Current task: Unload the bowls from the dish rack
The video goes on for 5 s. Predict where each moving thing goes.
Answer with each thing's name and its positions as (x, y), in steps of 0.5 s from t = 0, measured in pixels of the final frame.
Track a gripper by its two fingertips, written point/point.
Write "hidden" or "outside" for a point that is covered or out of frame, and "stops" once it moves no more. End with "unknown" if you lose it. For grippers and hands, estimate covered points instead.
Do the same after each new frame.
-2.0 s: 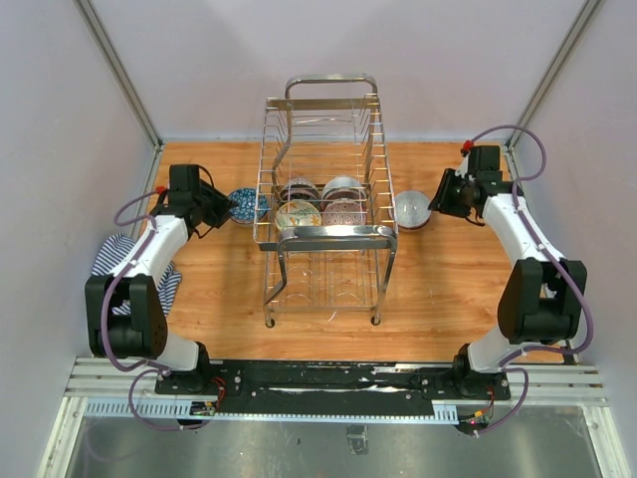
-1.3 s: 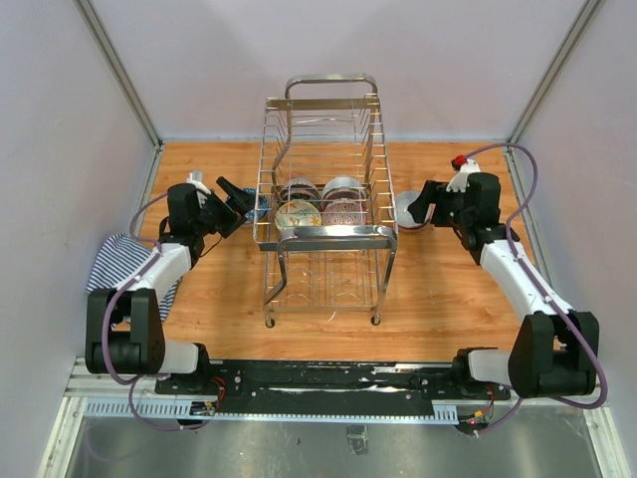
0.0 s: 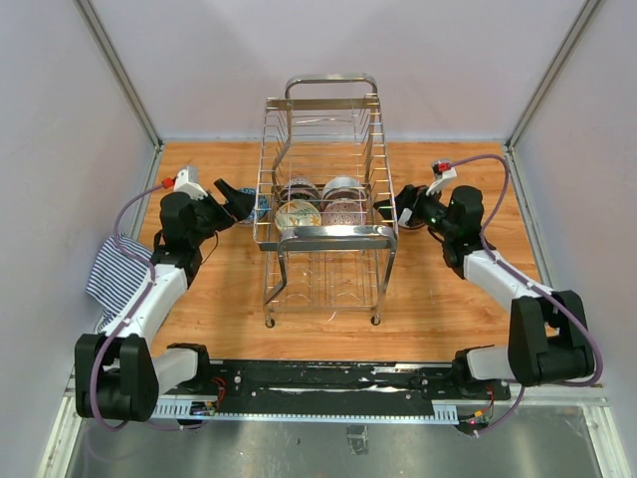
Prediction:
robot's left gripper: (233, 207)/(256, 197) (230, 207)/(253, 195) (240, 210)/(264, 201) (247, 212)/(273, 205) (254, 217)/(279, 211) (258, 220)/(281, 214) (265, 218)/(285, 215) (271, 216)/(284, 215) stops
robot's right gripper: (375, 204)/(398, 199) (377, 204)/(402, 201) (358, 214)/(386, 206) (360, 218)/(386, 210) (361, 216)/(383, 210) (360, 214)/(378, 209) (355, 218)/(374, 212) stops

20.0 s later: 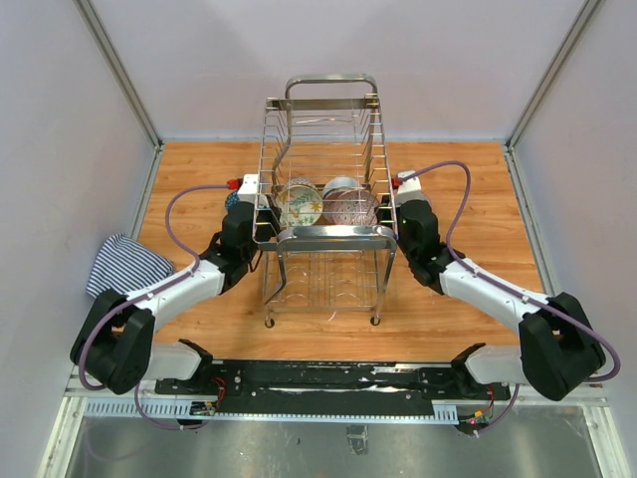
cream bowl with orange flower: (298, 206) (285, 202) (284, 201) (271, 194) (262, 189) (255, 184) (247, 179) (244, 184) (240, 187) (238, 190) (239, 193)
pink patterned bowl: (356, 208) (375, 207) (387, 207) (391, 206) (396, 202) (402, 197) (409, 192) (409, 194) (413, 196) (412, 200) (412, 201)
robot's left gripper: (278, 208)/(279, 208) (266, 205)/(267, 205) (265, 205)/(266, 204) (258, 199)/(259, 199) (242, 193)/(243, 193) (238, 194)/(238, 193) (232, 192)/(233, 191) (228, 194)/(229, 194) (222, 196)/(223, 195) stops
robot's right gripper: (377, 208)/(378, 207) (394, 207)/(395, 207) (408, 207)/(410, 207) (411, 208)/(413, 208) (424, 187)/(425, 187) (427, 194)/(429, 194) (428, 196)/(429, 196) (426, 197)/(428, 197) (431, 199)/(433, 199) stops

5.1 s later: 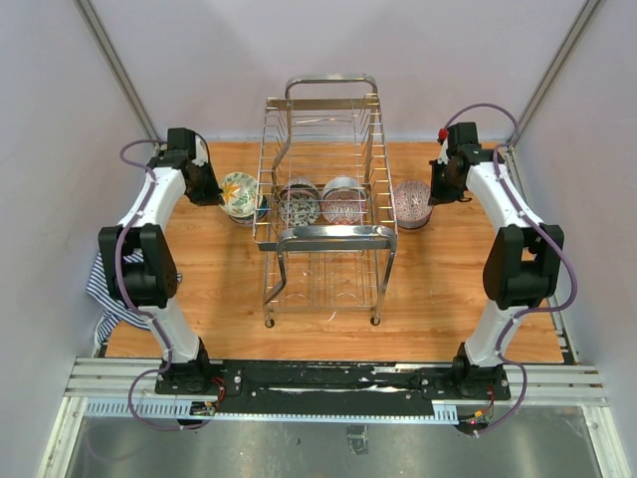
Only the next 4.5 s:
robot's left gripper: (222, 202)/(223, 202) (224, 204)/(225, 203) (226, 206)/(227, 205) (227, 207)/(228, 207) (226, 206)/(229, 204) (223, 206)/(229, 203) (214, 200)/(224, 195) (197, 192)/(223, 179) (203, 188)/(231, 173) (237, 194)/(264, 186)
robot's right gripper: (431, 203)/(432, 204) (430, 206)/(432, 206) (431, 207)/(432, 207) (430, 207)/(432, 207) (430, 207)/(432, 207) (430, 207)/(432, 207) (427, 207)/(434, 208) (431, 201)/(448, 203) (423, 191)/(442, 193) (377, 198)/(398, 195)

